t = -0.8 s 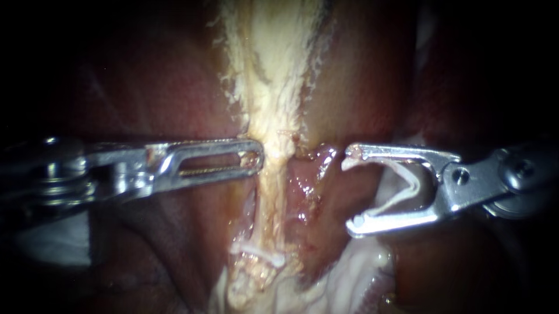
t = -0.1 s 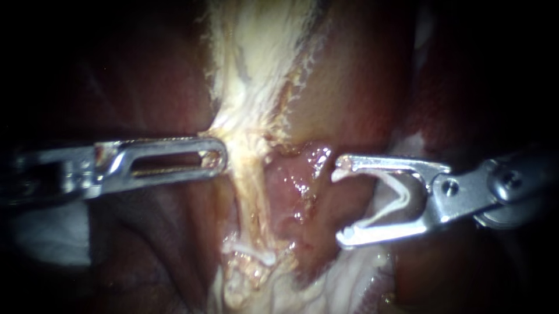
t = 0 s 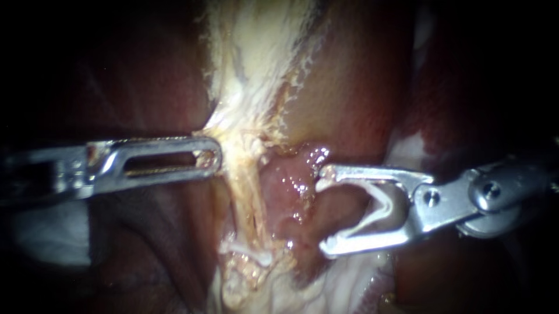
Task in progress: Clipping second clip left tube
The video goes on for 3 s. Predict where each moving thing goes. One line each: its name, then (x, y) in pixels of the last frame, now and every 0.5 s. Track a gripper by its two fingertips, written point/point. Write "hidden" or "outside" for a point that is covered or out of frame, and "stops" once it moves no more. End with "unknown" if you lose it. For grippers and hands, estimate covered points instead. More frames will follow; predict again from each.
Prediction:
white surgical clip: (357, 210) (307, 225) (262, 238) (247, 243) (242, 252) (242, 255) (237, 250)
white surgical clip: (246, 251) (241, 250) (237, 250) stops
left gripper: (221, 154)/(220, 160) (219, 158)/(218, 165) (217, 163)/(218, 171) stops
right gripper: (321, 172)/(322, 249) (274, 193)/(276, 263) (232, 210)/(234, 274) (223, 215)/(216, 277) (219, 225)/(210, 284) (220, 231)/(210, 286) (208, 242)/(203, 262)

